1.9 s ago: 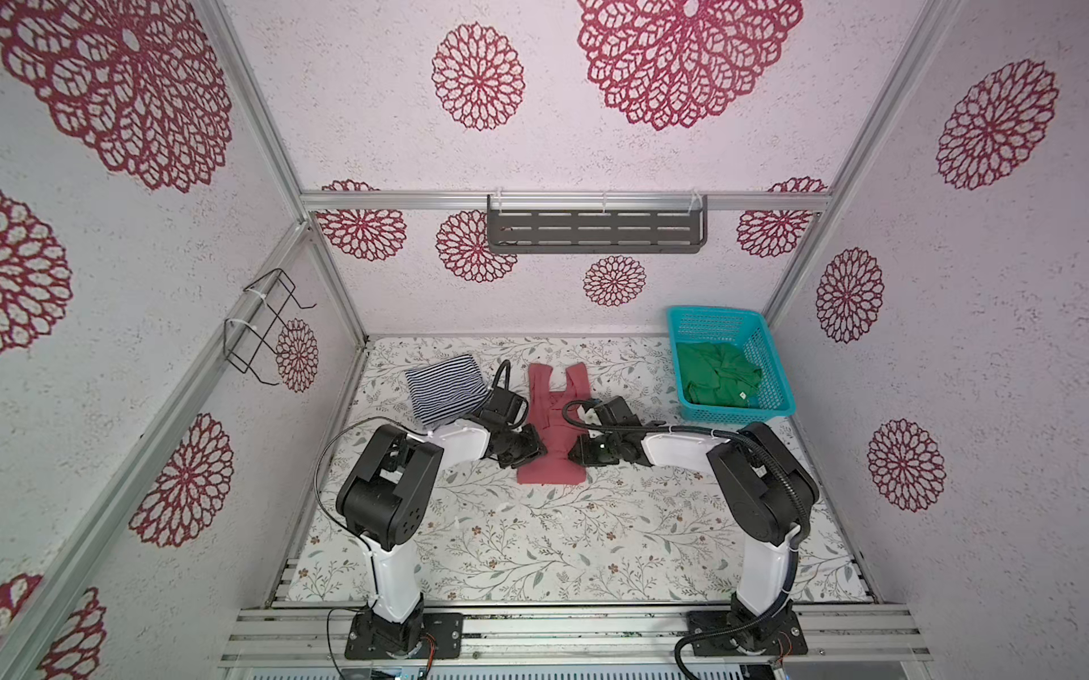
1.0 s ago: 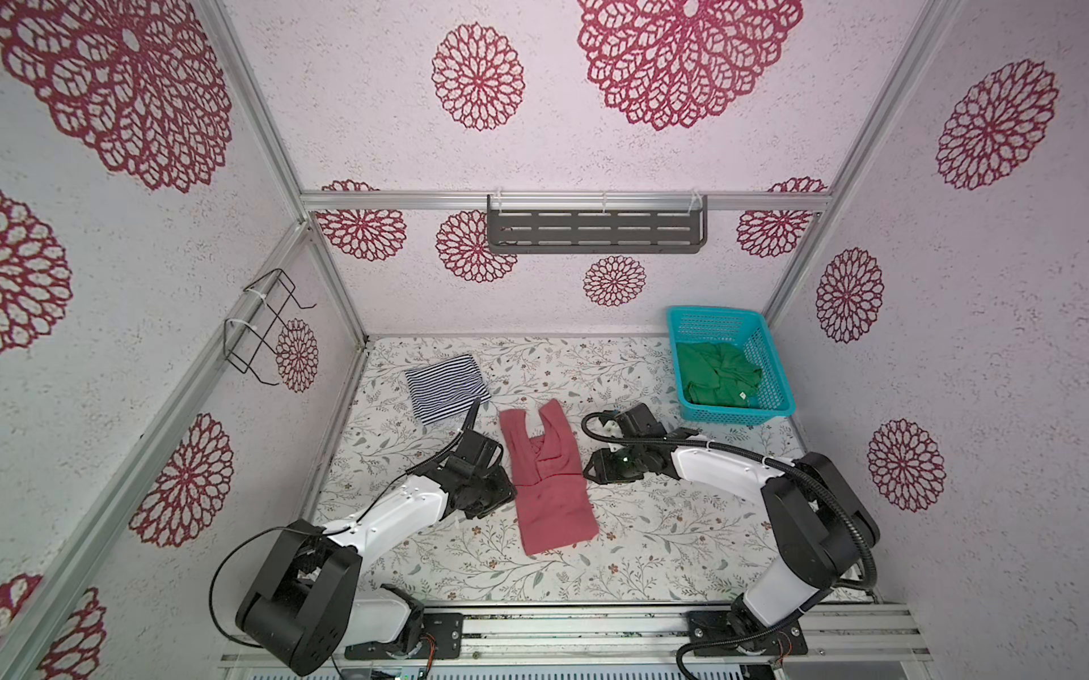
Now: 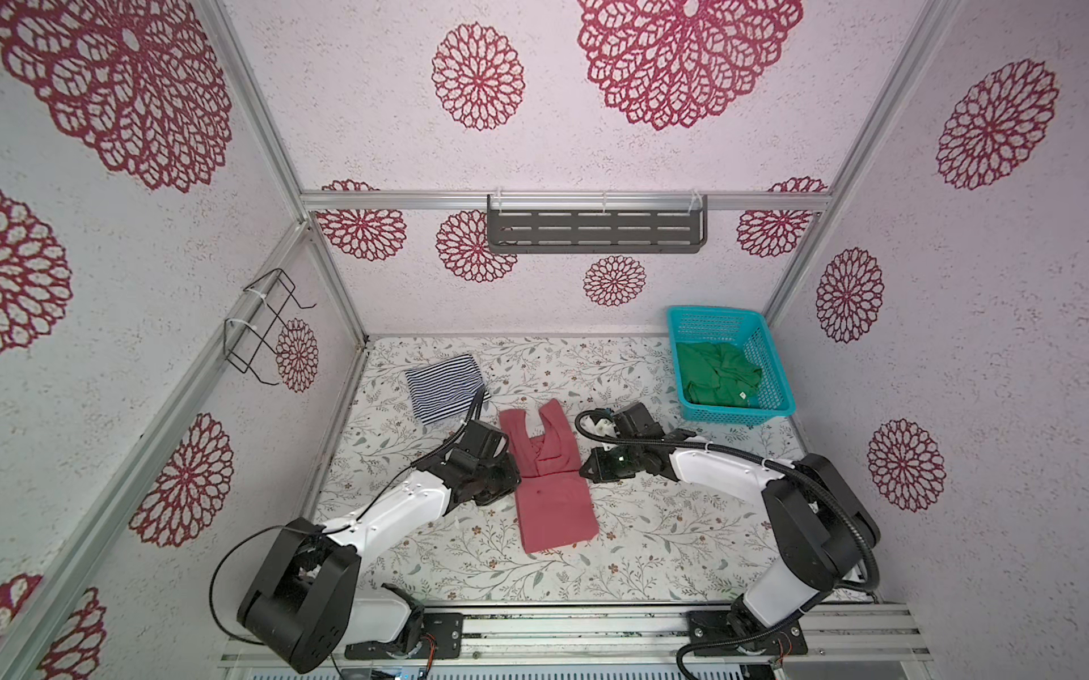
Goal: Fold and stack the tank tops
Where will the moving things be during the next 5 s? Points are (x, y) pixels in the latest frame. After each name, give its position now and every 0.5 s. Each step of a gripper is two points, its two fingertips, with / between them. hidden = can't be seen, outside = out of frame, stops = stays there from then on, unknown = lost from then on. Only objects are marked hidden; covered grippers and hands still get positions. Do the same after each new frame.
robot's left gripper: (519, 482)/(520, 481) (507, 464)/(508, 463) (494, 460)/(510, 450) (525, 524)/(540, 517) (528, 524)/(540, 518) (525, 523)/(536, 518) (521, 508)/(535, 501) (505, 535)/(527, 520) (519, 553)/(535, 537) (524, 551)/(533, 542) (524, 546)/(524, 545)
robot's right gripper: (581, 473)/(582, 473) (575, 449)/(576, 449) (586, 458)/(595, 457) (587, 518)/(595, 517) (581, 518)/(586, 517) (600, 526)/(604, 525) (586, 514)/(589, 513) (583, 517)/(595, 518) (593, 533)/(605, 538) (583, 530)/(594, 535) (586, 535)/(590, 536)

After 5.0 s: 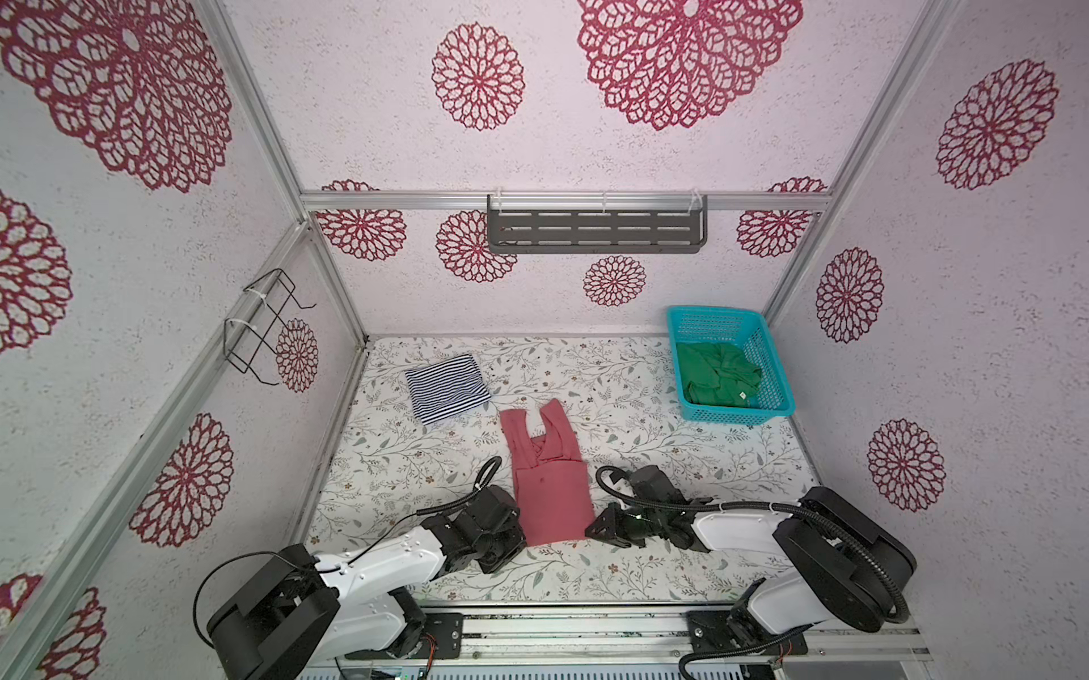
red tank top: (548, 476) (546, 471) (539, 457) (531, 447) (534, 433) (538, 432) (538, 432) (537, 432) (539, 433) (560, 430) (560, 430)
robot's left gripper: (524, 546)/(524, 545) (521, 521)/(521, 520) (504, 479)/(505, 478) (493, 430)/(494, 430) (513, 392)/(514, 392) (510, 381)/(526, 370) (497, 429)/(512, 418) (496, 411)/(515, 400) (494, 417)/(519, 405) (491, 422)/(523, 405) (507, 438)/(534, 421)
robot's right gripper: (586, 535)/(590, 536) (583, 526)/(584, 526) (568, 479)/(569, 479) (558, 443)/(558, 443) (569, 419)/(570, 419) (590, 409)/(601, 410) (532, 452)/(541, 452) (581, 431)/(589, 432) (542, 448)/(550, 449) (589, 432)/(607, 434) (588, 421)/(608, 426)

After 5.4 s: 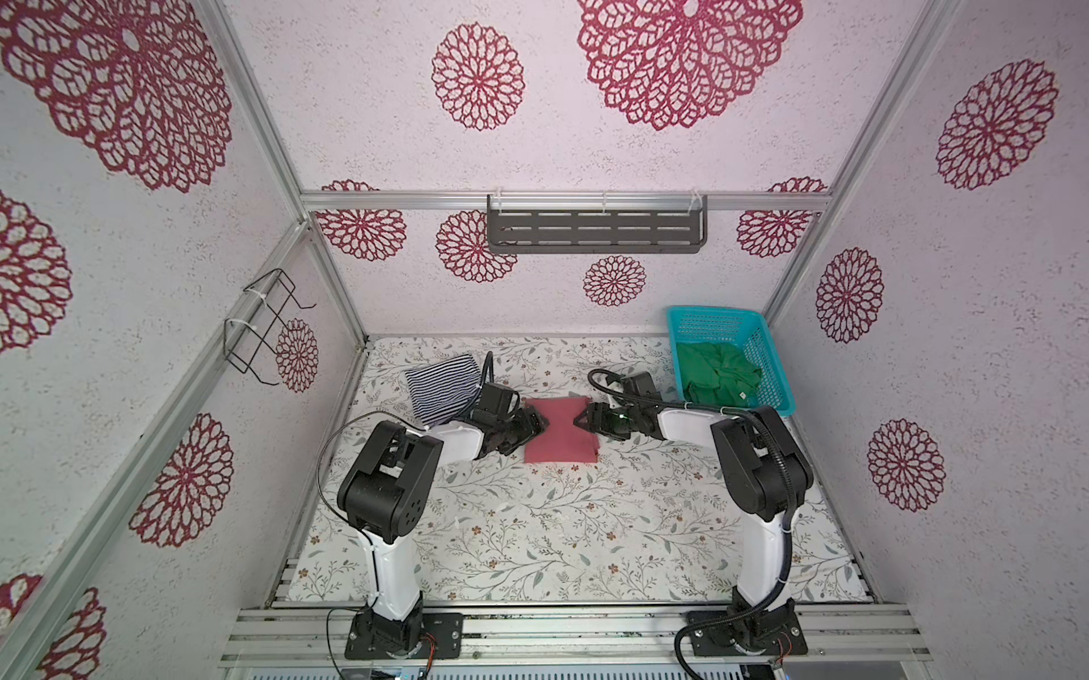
red tank top: (560, 430) (558, 428) (545, 415) (517, 386) (481, 375) (467, 375) (464, 372) (458, 374) (449, 384) stops
robot's left gripper: (525, 439)/(548, 424) (536, 432)/(545, 426) (538, 418)/(540, 417) (511, 374)/(512, 374) (471, 366)/(473, 365) (455, 370)/(457, 369) (459, 360)/(460, 359) (439, 363)/(441, 362) (413, 388)/(439, 371) (388, 345)/(417, 333) (463, 375)/(485, 371)
robot's right gripper: (574, 422)/(593, 428) (564, 423)/(577, 428) (557, 421)/(560, 422) (521, 382)/(523, 384) (485, 369)/(487, 370) (475, 377)/(484, 378) (516, 369)/(530, 368) (527, 385)/(542, 381) (544, 402)/(562, 398) (605, 396)/(629, 397) (606, 417)/(629, 420)

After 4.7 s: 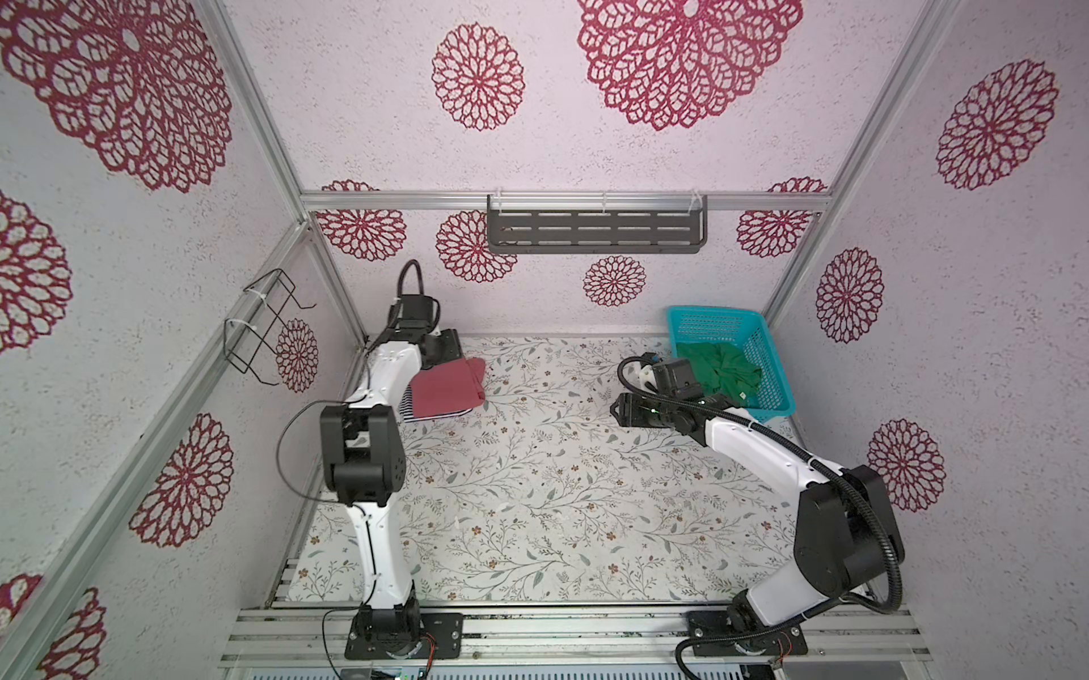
green tank top: (720, 372) (720, 372) (720, 372) (720, 372) (720, 372) (720, 372) (720, 372) (719, 373) (715, 368) (711, 339) (669, 324)
robot's left gripper: (436, 353)/(459, 346) (460, 368)/(475, 366) (464, 373)/(469, 372) (465, 370)/(483, 370) (465, 364)/(468, 364) (461, 369)/(473, 369) (465, 372)/(472, 371) (456, 353)/(498, 350) (452, 422)/(495, 413) (450, 428)/(494, 417) (456, 404)/(498, 394)
robot's right gripper: (611, 409)/(635, 410) (587, 419)/(609, 421) (574, 424)/(595, 425) (573, 423)/(594, 424) (573, 425)/(594, 426) (574, 428)/(595, 428) (585, 422)/(608, 422) (706, 368)/(741, 380) (692, 390)/(724, 399) (711, 362)/(714, 363) (677, 278)/(679, 277)

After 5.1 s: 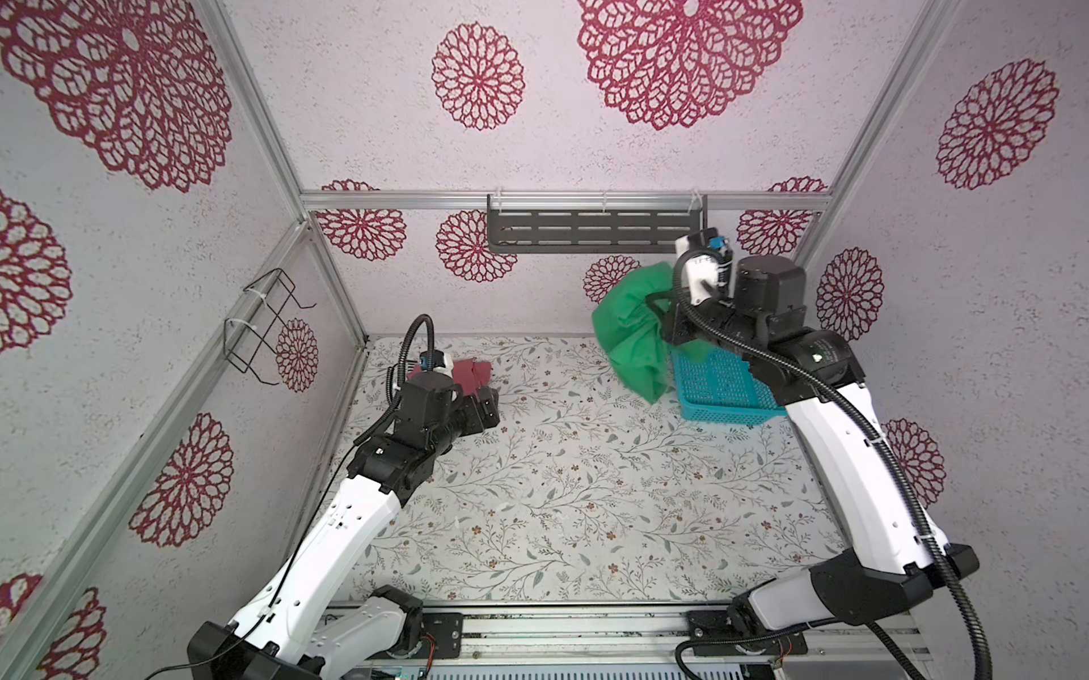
green tank top: (645, 326) (612, 366) (579, 405) (552, 438) (547, 441) (541, 444) (534, 457) stops
robot's left gripper: (455, 404)/(495, 393) (451, 436)/(484, 426) (539, 459)/(557, 458) (584, 462)/(610, 469) (584, 441)/(585, 441) (477, 446)/(478, 445) (463, 505)/(464, 504) (439, 529)/(464, 514) (437, 529)/(462, 510) (445, 540)/(473, 524) (461, 540)/(466, 537)
robot's right gripper: (649, 298)/(652, 298) (614, 373)/(633, 371) (625, 469)/(637, 469) (660, 461)/(672, 466) (655, 468)/(667, 472) (607, 489)/(619, 491) (583, 469)/(593, 472) (569, 468)/(576, 469) (598, 515)/(605, 516) (565, 492)/(581, 495) (568, 497)/(571, 497)

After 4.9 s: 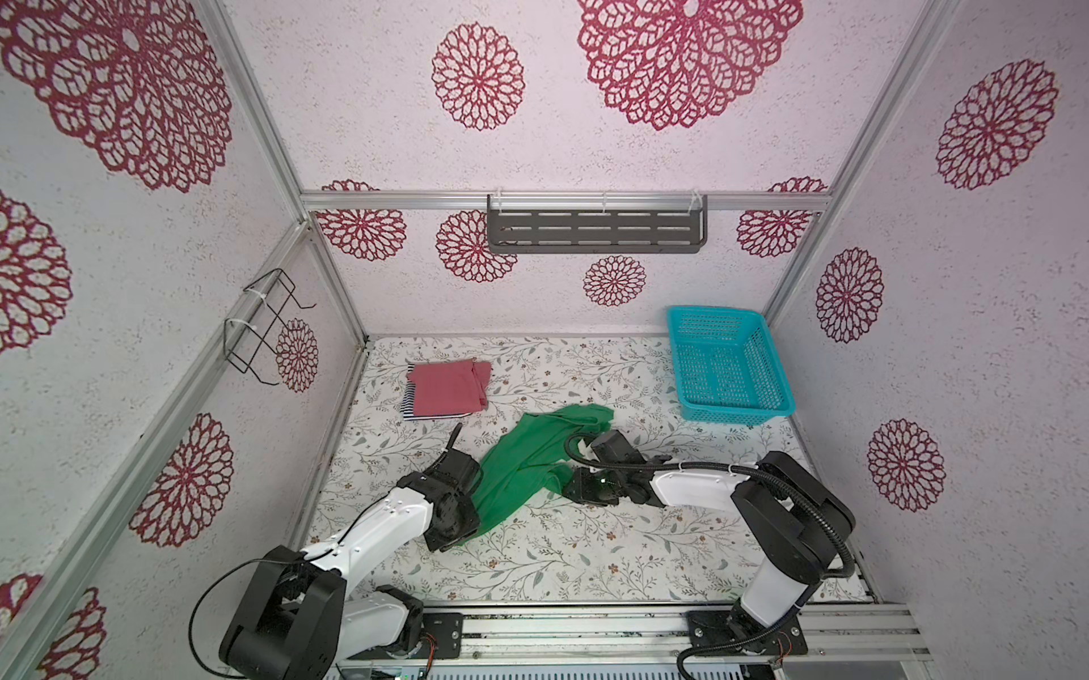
green tank top: (528, 464) (531, 459) (544, 370) (544, 390) (544, 381) (553, 397) (563, 440) (570, 457) (570, 457) (581, 460) (590, 464)
robot's left gripper: (456, 541)/(470, 533) (472, 455)/(473, 454) (422, 303)/(423, 302) (421, 294)/(422, 294) (461, 246)/(462, 245) (458, 282)/(460, 282) (493, 499)/(494, 498) (470, 520)/(490, 508) (516, 451)/(524, 448) (544, 492)/(548, 490) (534, 443)/(557, 434)
robot's right gripper: (563, 494)/(573, 496) (591, 442)/(592, 442) (665, 335)/(667, 335) (683, 333)/(685, 332) (653, 271)/(654, 271) (669, 295)/(670, 295) (662, 477)/(663, 478) (687, 500)/(705, 505) (634, 503)/(643, 504) (639, 461)/(644, 462) (651, 440)/(667, 441)

